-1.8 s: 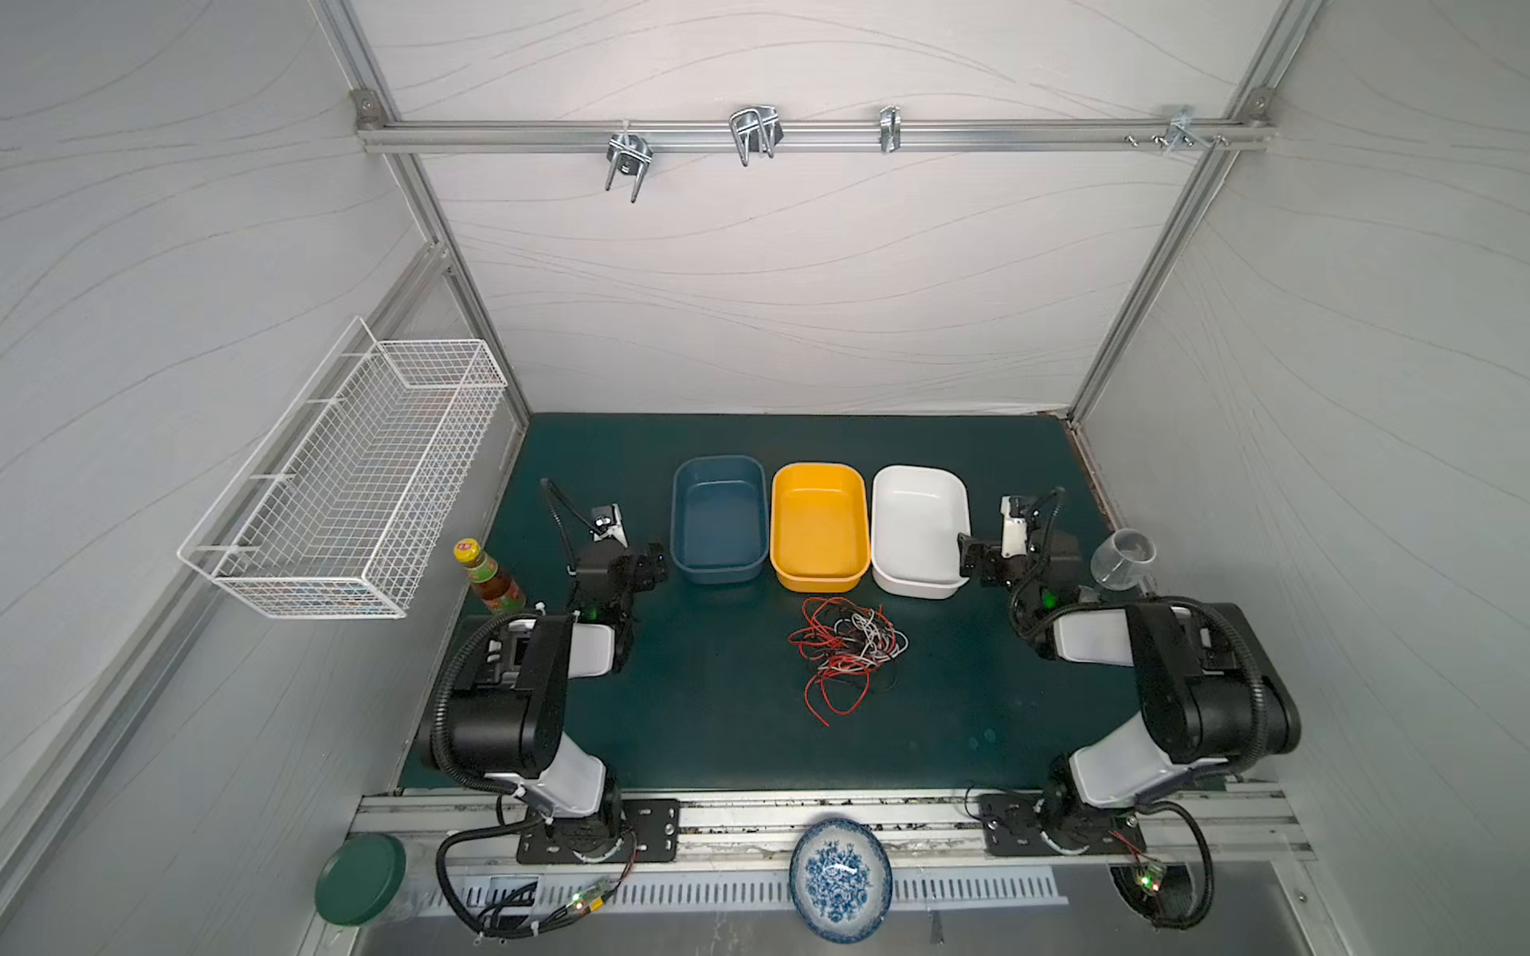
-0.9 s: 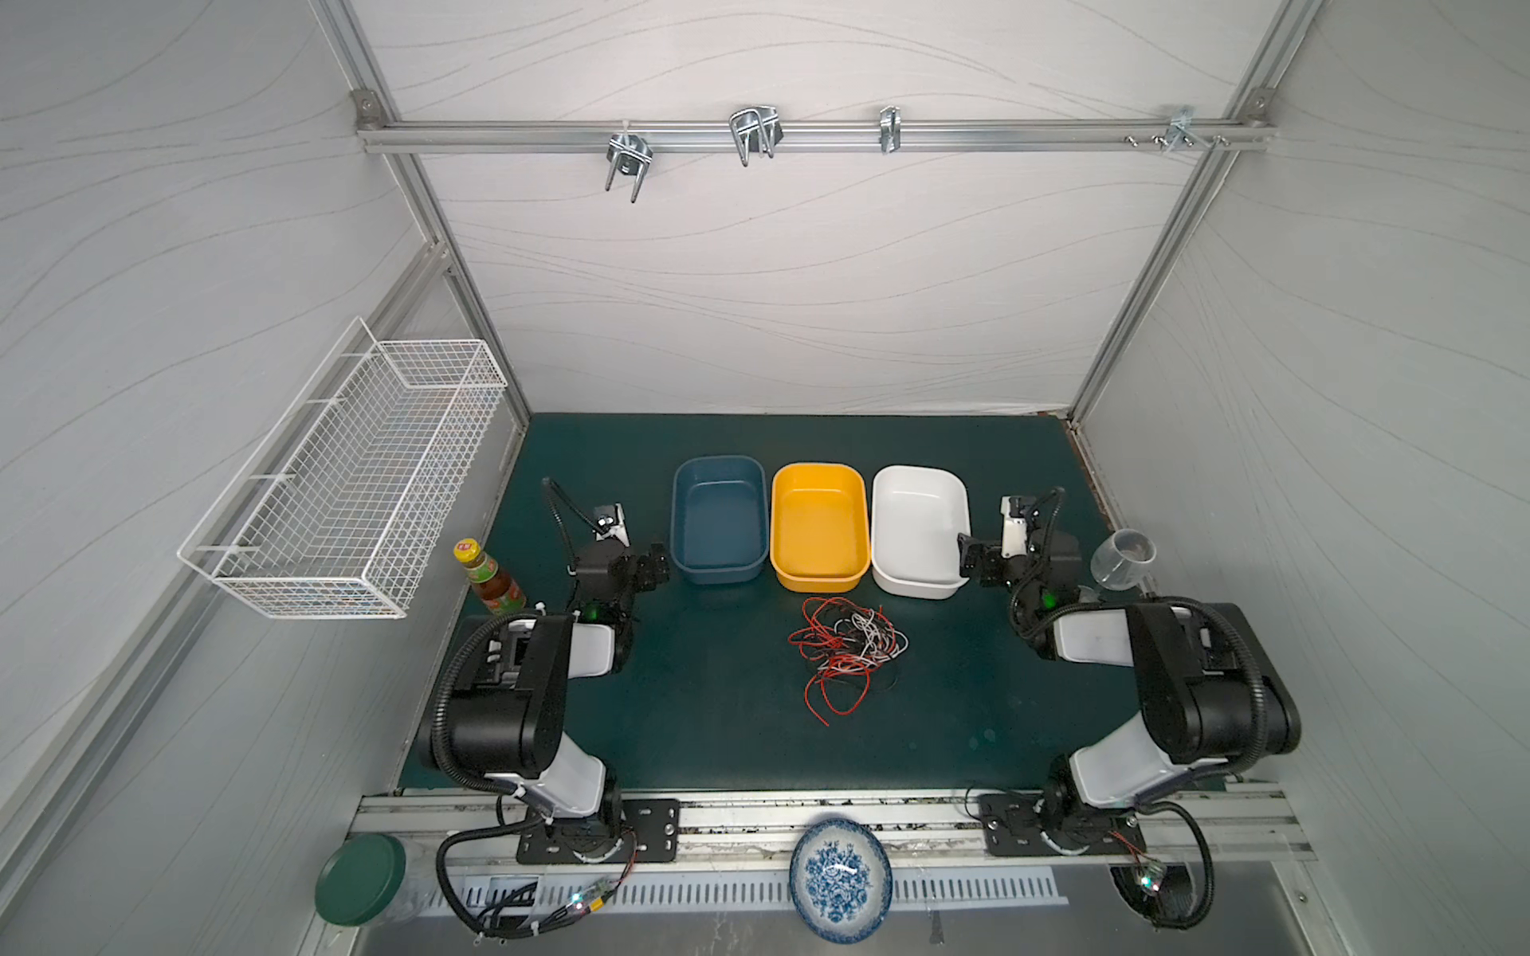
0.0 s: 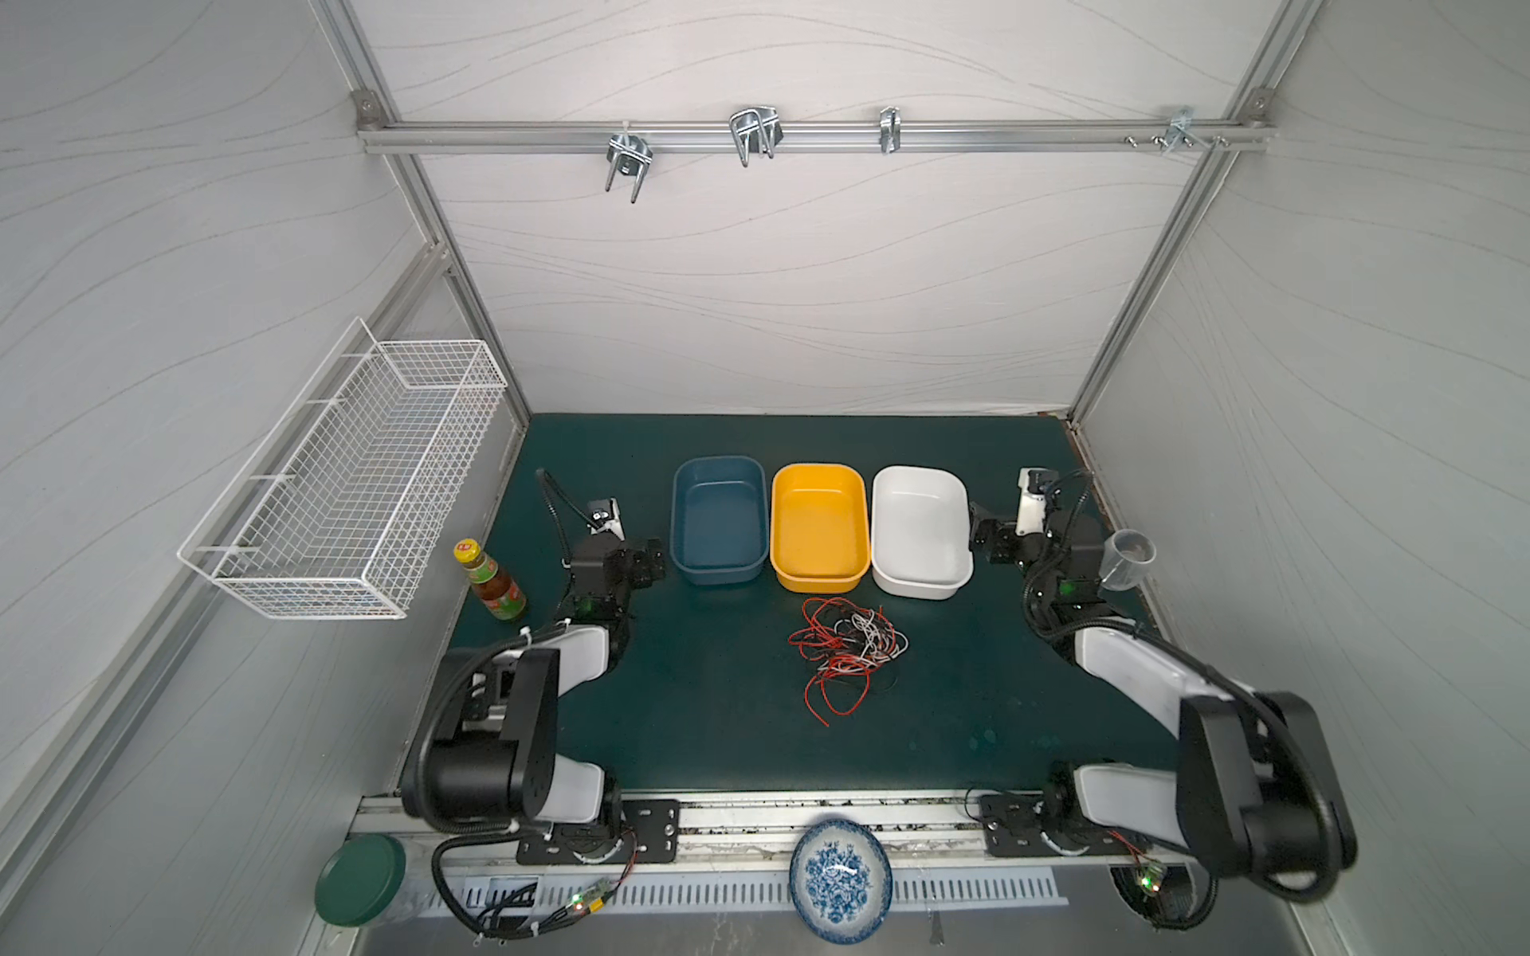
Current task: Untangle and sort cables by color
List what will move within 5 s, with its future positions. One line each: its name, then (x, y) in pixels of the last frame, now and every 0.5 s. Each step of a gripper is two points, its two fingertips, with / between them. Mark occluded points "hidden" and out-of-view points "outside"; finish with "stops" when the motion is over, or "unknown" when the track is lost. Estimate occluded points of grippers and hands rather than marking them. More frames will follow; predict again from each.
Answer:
black cable: (846, 631) (846, 631) (846, 631) (846, 631) (846, 631) (846, 631) (838, 634) (825, 640) (820, 648) stops
red cable: (837, 633) (837, 633) (837, 633) (837, 633) (837, 633) (835, 633) (826, 636) (814, 644) (812, 653) stops
red cable: (834, 672) (834, 672) (834, 672) (834, 672) (834, 672) (833, 672) (822, 673) (811, 677) stops
white cable: (870, 638) (870, 638) (870, 638) (870, 638) (870, 638) (867, 638) (854, 645) (838, 659) (834, 670) stops
left gripper: (662, 547)/(662, 574) (617, 468)/(641, 507) (658, 518)/(677, 556) (677, 542)/(690, 580) (688, 558)/(696, 596) (697, 565)/(704, 601) (713, 579)/(719, 617) (741, 601)/(745, 639) (775, 606)/(779, 642) (795, 626)/(796, 662) (802, 639)/(800, 673)
right gripper: (975, 526)/(973, 552) (997, 478)/(992, 514) (933, 525)/(941, 567) (892, 577)/(904, 618) (860, 631)/(872, 670) (853, 638)/(863, 671) (851, 646)/(859, 667) (837, 651)/(843, 662) (831, 658)/(836, 668) (842, 666)/(844, 675) (850, 660)/(853, 670)

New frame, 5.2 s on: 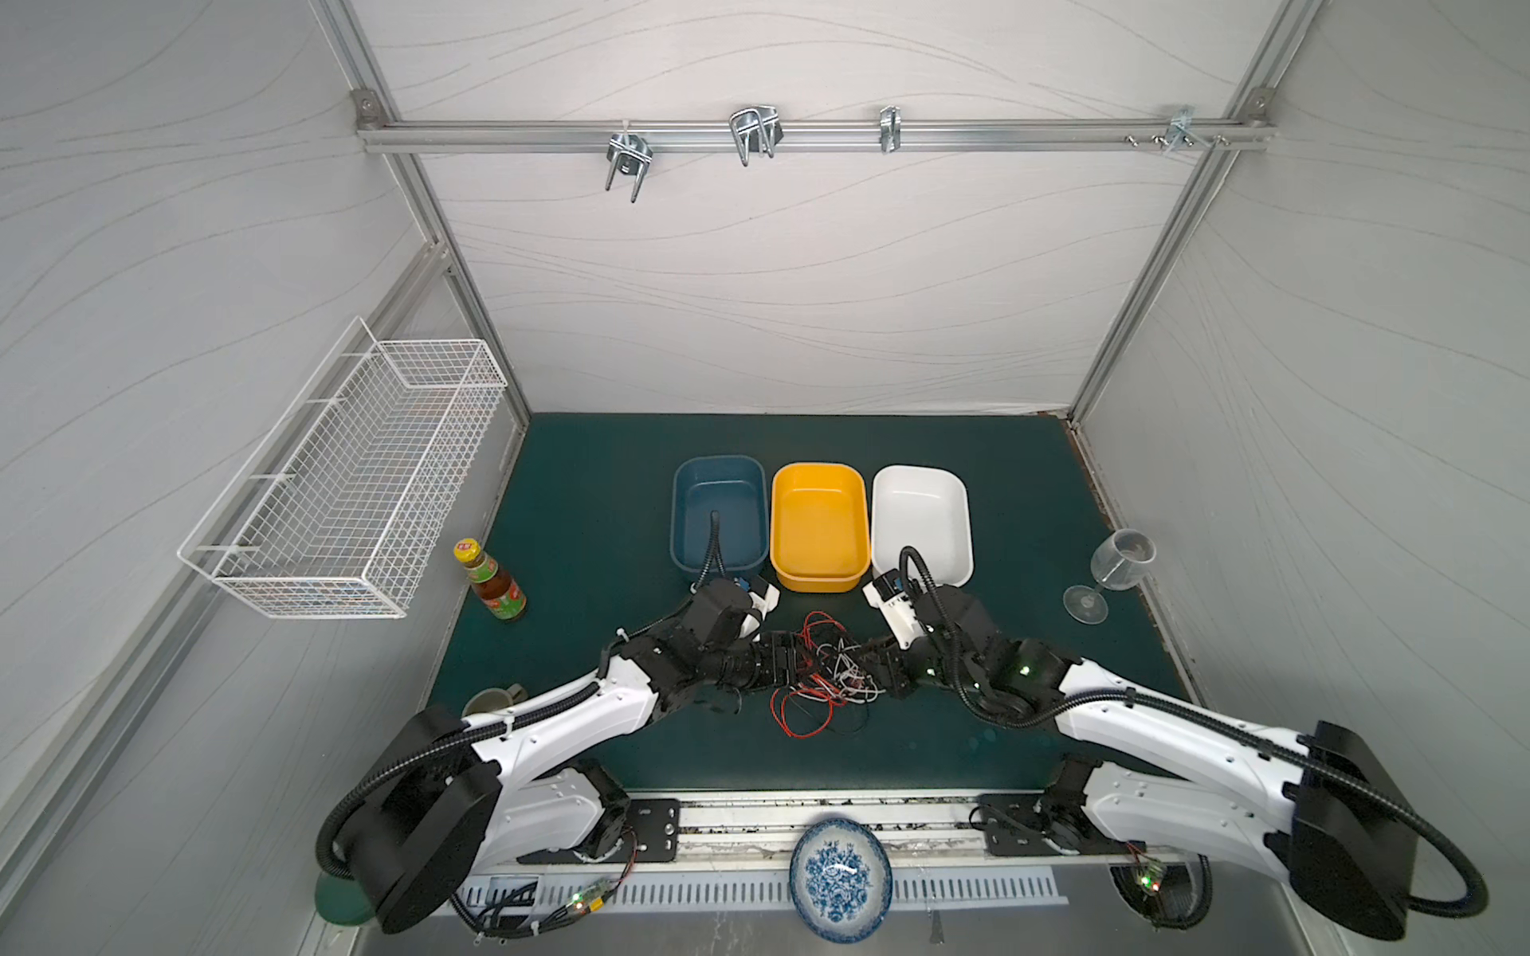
black cable: (839, 655) (839, 655) (856, 641) (885, 584) (944, 529) (971, 494) (975, 473) (962, 476) (949, 483) (936, 508) (923, 532)
left gripper: (803, 643)/(801, 676) (810, 667)/(808, 684) (818, 679)/(815, 688) (818, 677)/(815, 688) (818, 671)/(815, 686) (818, 628)/(815, 656) (820, 559)/(815, 607) (784, 571)/(779, 615) (756, 581)/(751, 621) stops
right gripper: (853, 657)/(856, 667) (856, 662)/(858, 672) (863, 645)/(865, 655) (915, 569)/(917, 579) (1001, 484)/(1002, 493) (1032, 440)/(1032, 450) (1026, 425)/(1026, 435) (1004, 416)/(1004, 426) (982, 418)/(983, 428) (958, 465)/(959, 475) (933, 512)/(935, 522)

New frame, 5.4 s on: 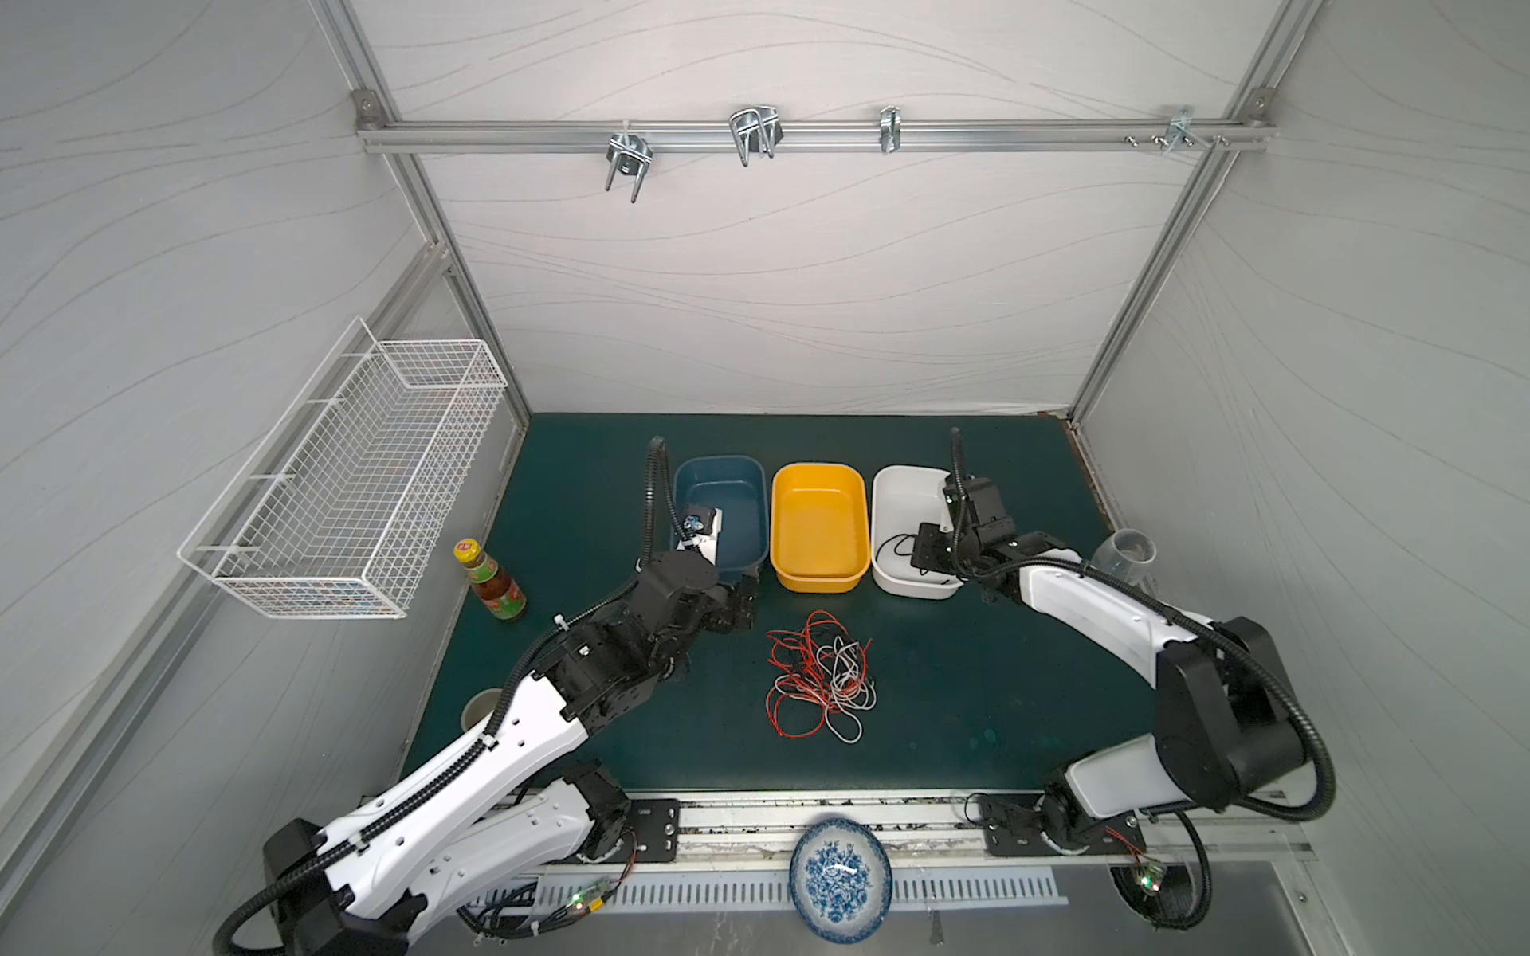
black cable: (827, 655) (827, 655) (827, 655) (827, 655) (827, 655) (828, 652) (834, 636) (840, 607) (849, 560) (857, 514) (920, 490)
left gripper: (758, 581)/(753, 621) (758, 581)/(753, 621) (760, 581)/(756, 621) (767, 588)/(760, 631) (773, 589)/(764, 635) (780, 592)/(770, 640) (796, 600)/(785, 648) (803, 604)/(791, 652) (797, 602)/(785, 651) stops
right gripper: (913, 550)/(916, 559) (913, 523)/(916, 550) (916, 519)/(918, 552) (863, 609)/(873, 648) (864, 641)/(875, 678) (865, 663)/(876, 697) (864, 646)/(871, 666) (869, 617)/(873, 628) (883, 569)/(887, 580) (898, 521)/(901, 531) (959, 490)/(961, 500)

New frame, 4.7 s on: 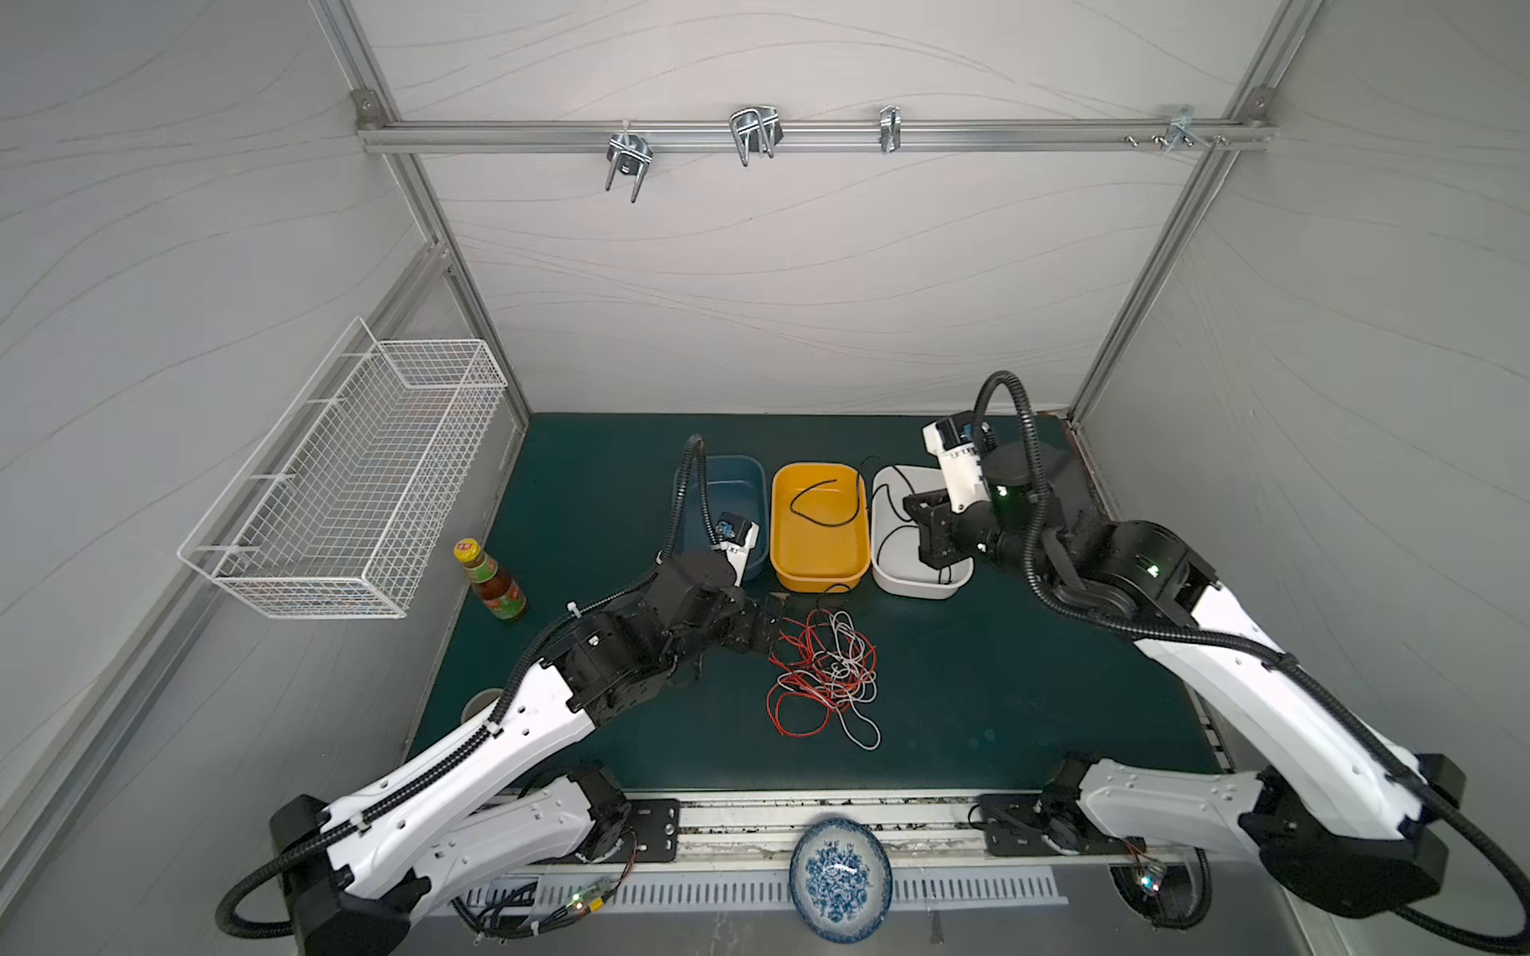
black cable: (861, 495) (929, 497) (938, 512) (929, 525) (920, 534) stops
left gripper: (789, 600)/(777, 650) (786, 597)/(774, 648) (784, 597)/(772, 648) (784, 597)/(772, 648) (785, 597)/(773, 648) (787, 597)/(774, 648) (787, 597)/(774, 648) (787, 597)/(774, 648) (787, 600)/(774, 650) (787, 607)/(774, 657) (798, 632)/(788, 680)
right gripper: (904, 502)/(906, 511) (968, 497)/(970, 506) (974, 512)/(974, 522) (955, 523)/(955, 533) (938, 531)/(938, 541) (927, 537)/(927, 553) (932, 527)/(931, 558) (924, 531)/(927, 570) (887, 574)/(899, 614) (865, 625)/(876, 664) (861, 669)/(875, 705)

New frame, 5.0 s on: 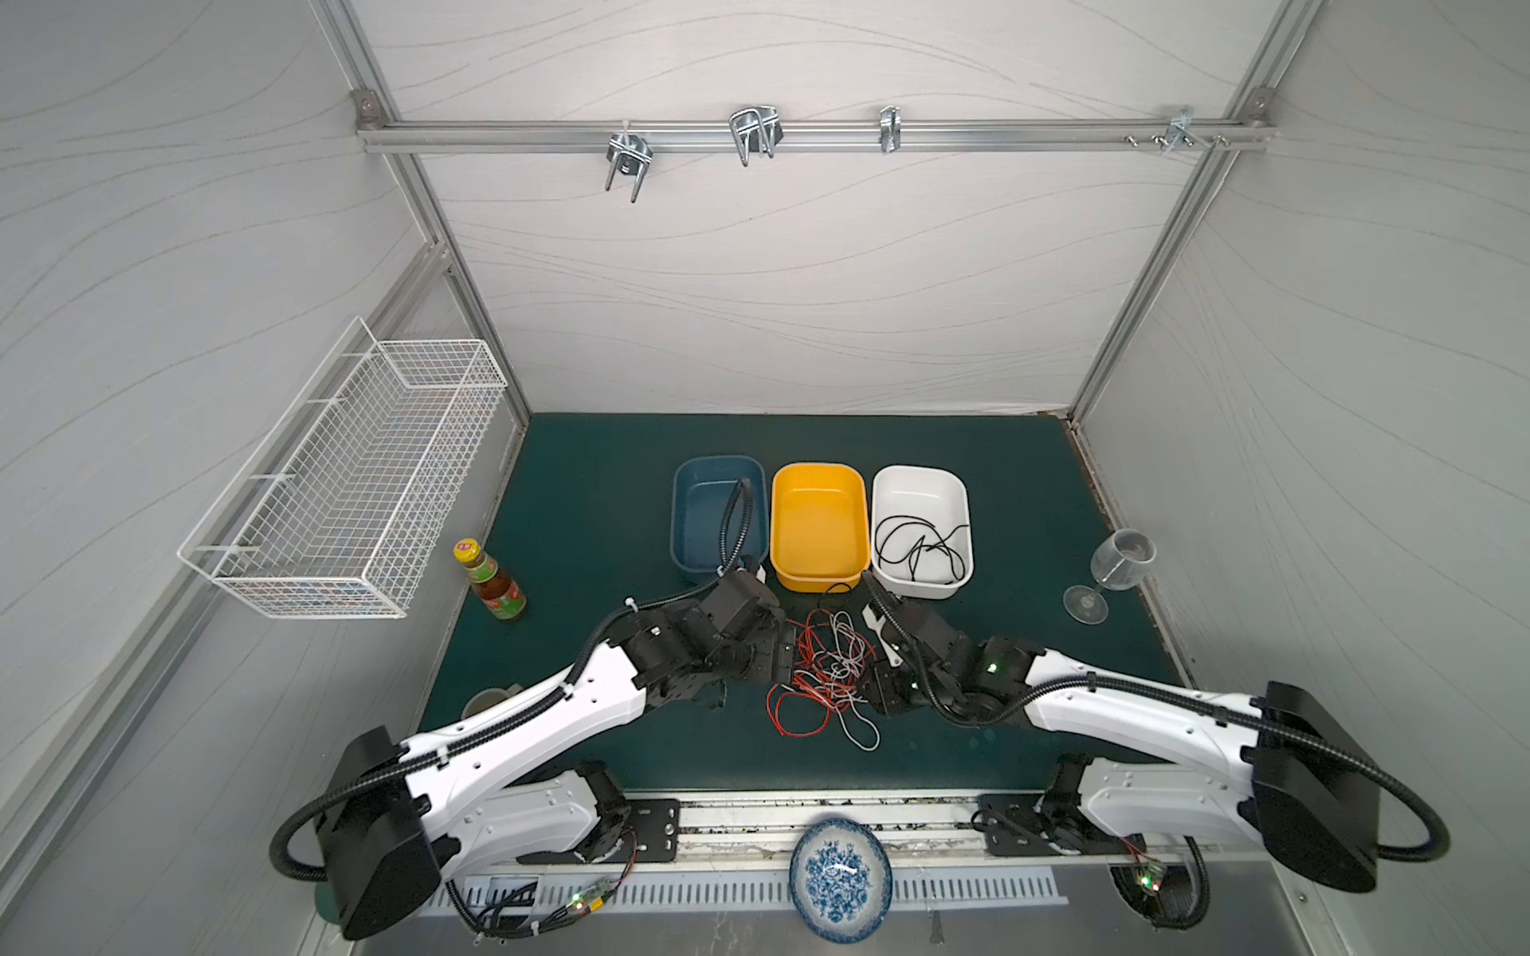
red cable: (832, 655) (832, 656) (832, 657) (830, 654) (820, 643) (810, 626) (809, 607) (821, 575) (830, 541) (825, 508) (815, 504)
red cable: (808, 684) (808, 684) (808, 684) (806, 684) (797, 683) (787, 680) (787, 675) (789, 661) (793, 649) stops
left gripper: (799, 633)/(789, 681) (816, 643)/(802, 679) (820, 647)/(806, 667) (810, 645)/(801, 652) (802, 626)/(797, 634) (803, 596)/(801, 606) (821, 569)/(818, 579) (830, 540)/(828, 548) (834, 509)/(832, 516) (825, 483)/(823, 490) (822, 479)/(820, 486)
right gripper: (861, 672)/(875, 707) (871, 679)/(889, 717) (877, 683)/(900, 724) (872, 689)/(894, 728) (862, 692)/(879, 727) (851, 685)/(864, 717) (829, 672)/(839, 700) (827, 670)/(835, 693) (832, 666)/(841, 690) (860, 653)/(875, 693) (887, 641)/(909, 694)

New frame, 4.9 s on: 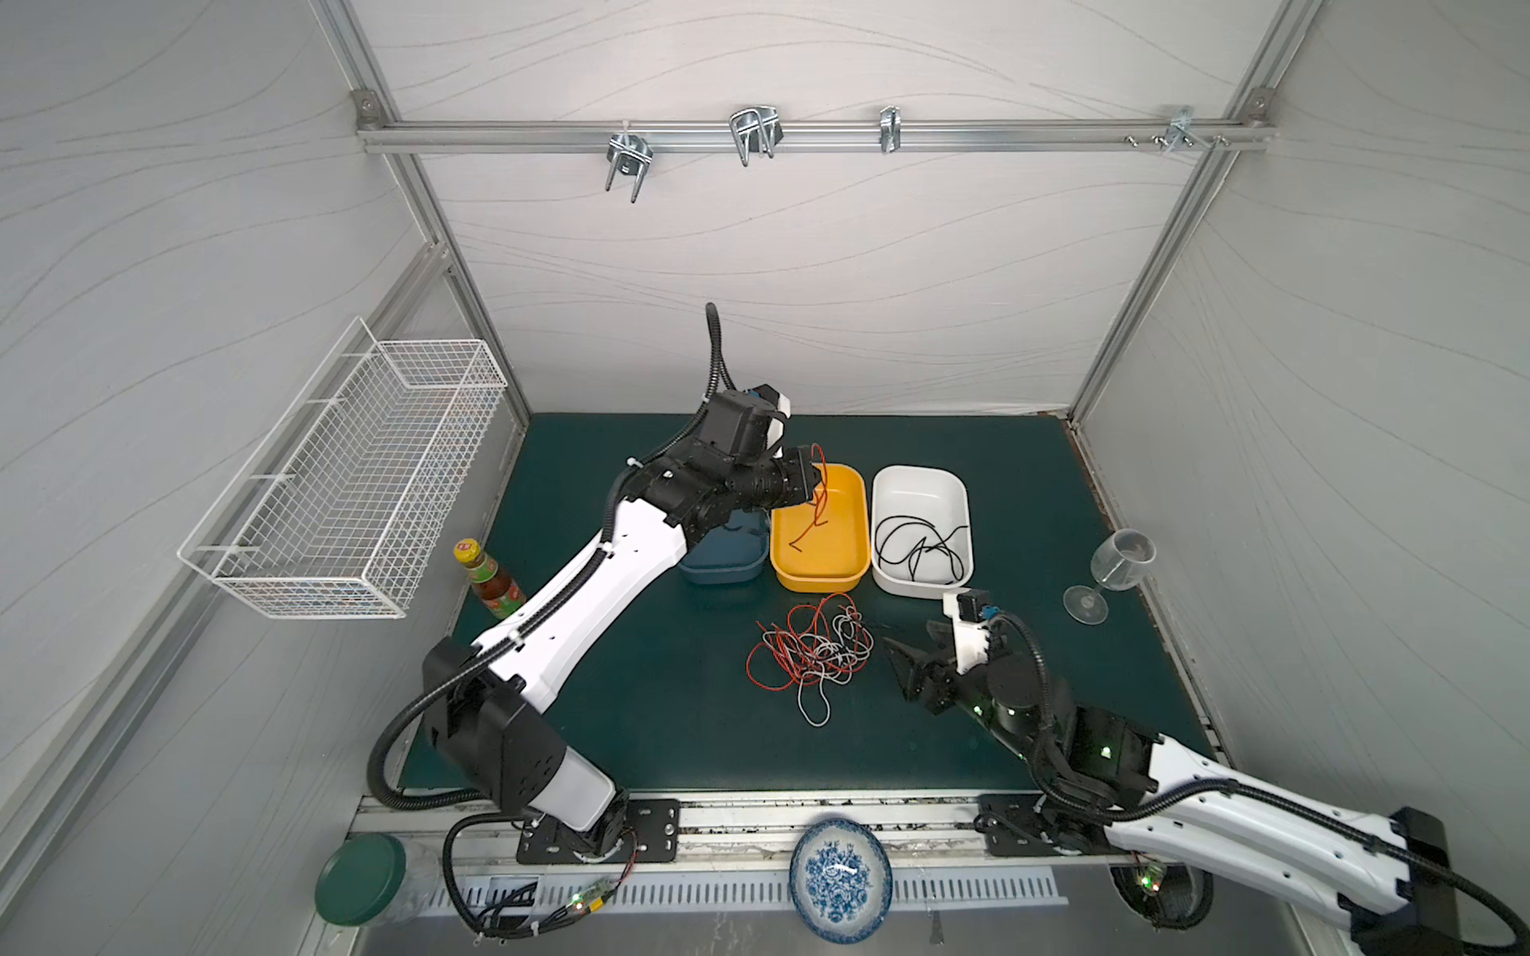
red cable: (813, 500) (830, 531) (826, 547) (817, 545) stops
left gripper: (820, 476)/(818, 483) (834, 501)/(831, 511) (833, 523)/(827, 533) (832, 519)/(825, 536) (833, 488)/(830, 521) (800, 506)/(798, 549) (741, 572)/(739, 619) (729, 586)/(727, 633) stops
right gripper: (884, 641)/(906, 693) (904, 643)/(926, 701) (908, 646)/(927, 702) (905, 646)/(923, 698) (911, 638)/(919, 685) (910, 627)/(912, 666) (895, 614)/(901, 647) (892, 610)/(901, 639) (893, 612)/(904, 640) (894, 612)/(906, 638) (894, 597)/(904, 621)

